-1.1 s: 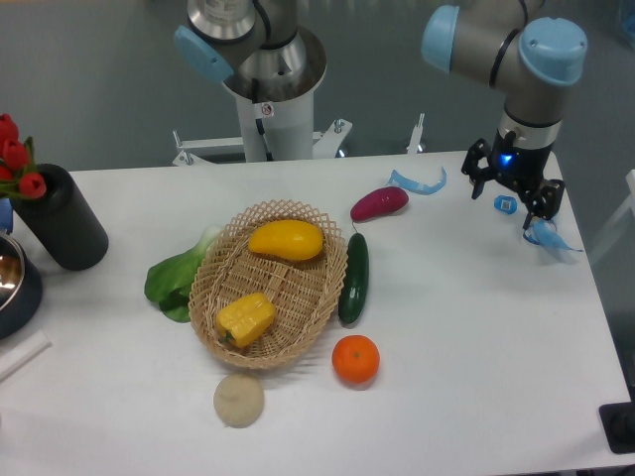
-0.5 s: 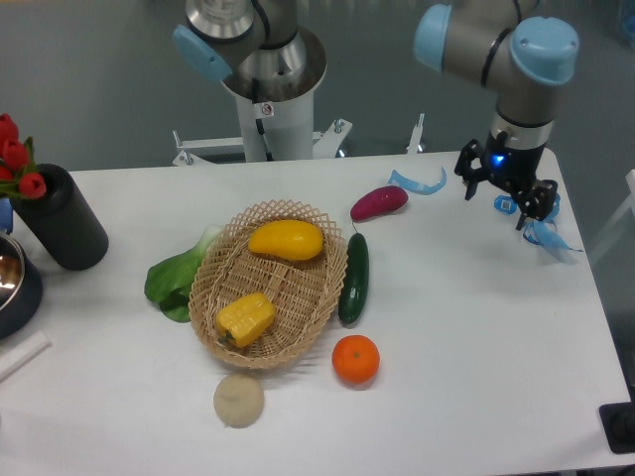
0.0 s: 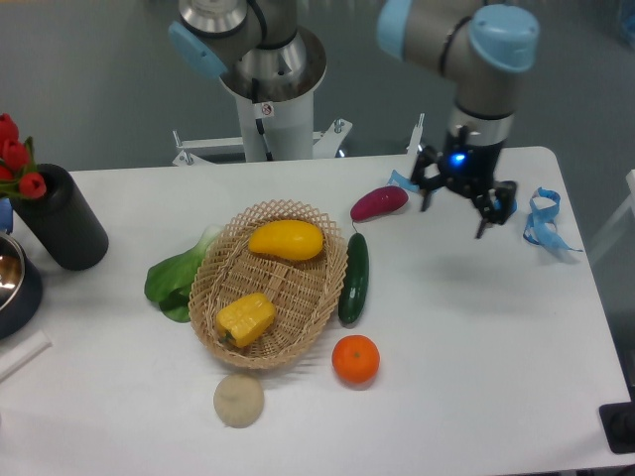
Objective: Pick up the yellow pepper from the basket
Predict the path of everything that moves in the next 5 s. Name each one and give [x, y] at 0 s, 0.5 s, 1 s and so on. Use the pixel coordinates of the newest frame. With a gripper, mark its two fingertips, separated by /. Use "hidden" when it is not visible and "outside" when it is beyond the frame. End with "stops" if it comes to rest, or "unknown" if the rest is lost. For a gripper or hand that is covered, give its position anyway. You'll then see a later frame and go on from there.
yellow bell pepper: [245, 319] [245, 319] [245, 319] [245, 319] [245, 319] [245, 320] [244, 323] [263, 318] [314, 306] [391, 291] [442, 283]
gripper: [480, 231]/[429, 207] [399, 261]/[346, 237] [338, 292]/[290, 263] [299, 313]/[257, 280] [290, 326]/[250, 292] [277, 329]/[238, 295] [262, 320]/[252, 311] [265, 316]/[256, 310] [329, 298]/[319, 293] [413, 284]/[403, 280] [460, 274]/[449, 270]

